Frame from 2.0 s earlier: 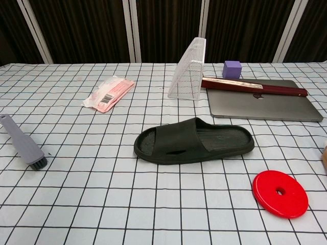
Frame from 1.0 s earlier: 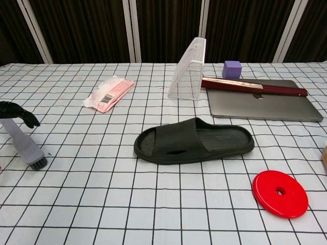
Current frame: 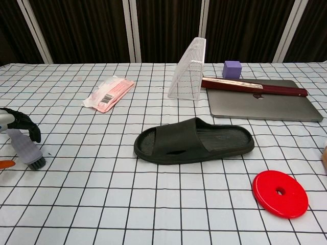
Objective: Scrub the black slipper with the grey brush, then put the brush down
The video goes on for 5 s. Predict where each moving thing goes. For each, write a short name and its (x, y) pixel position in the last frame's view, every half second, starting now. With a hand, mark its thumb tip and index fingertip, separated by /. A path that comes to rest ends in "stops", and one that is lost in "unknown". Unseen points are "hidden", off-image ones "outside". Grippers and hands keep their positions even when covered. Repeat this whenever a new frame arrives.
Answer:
grey brush: (23, 144) (23, 144) (21, 146) (12, 149) (8, 150) (8, 148) (19, 138) (46, 122) (73, 108) (89, 105) (99, 109)
left robot hand: (15, 163)/(39, 142) (18, 160)/(40, 141) (22, 160)/(41, 144) (18, 162)/(35, 146) (17, 161)/(31, 145) (18, 157)/(29, 141) (29, 141)/(37, 124) (57, 117)/(64, 100) (89, 97)/(95, 84) (110, 94)/(114, 84) (122, 101)/(123, 91)
right robot hand: outside outside outside outside outside outside outside outside (316, 197)/(281, 135) (278, 197)/(232, 140) (230, 185)/(191, 136)

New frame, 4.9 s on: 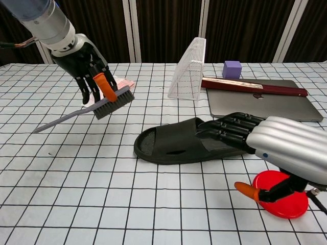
grey brush: (92, 108) (125, 113) (150, 118) (164, 117) (143, 121) (157, 117) (164, 123) (131, 128) (113, 119) (80, 118) (43, 133)
left robot hand: (115, 100)/(117, 90) (147, 105)/(145, 95) (170, 109)/(165, 100) (184, 106)/(176, 99) (163, 113)/(157, 104) (177, 106)/(169, 99) (186, 114)/(178, 108) (155, 123)/(155, 113) (137, 114)/(140, 104) (102, 117)/(112, 105) (64, 138)/(78, 125)
right robot hand: (235, 184)/(196, 135) (207, 187)/(173, 140) (193, 185)/(162, 141) (190, 187)/(159, 145) (188, 190)/(156, 148) (187, 191)/(156, 149) (186, 191)/(155, 149) (184, 193)/(153, 151) (258, 147)/(230, 100) (303, 119)/(276, 70) outside

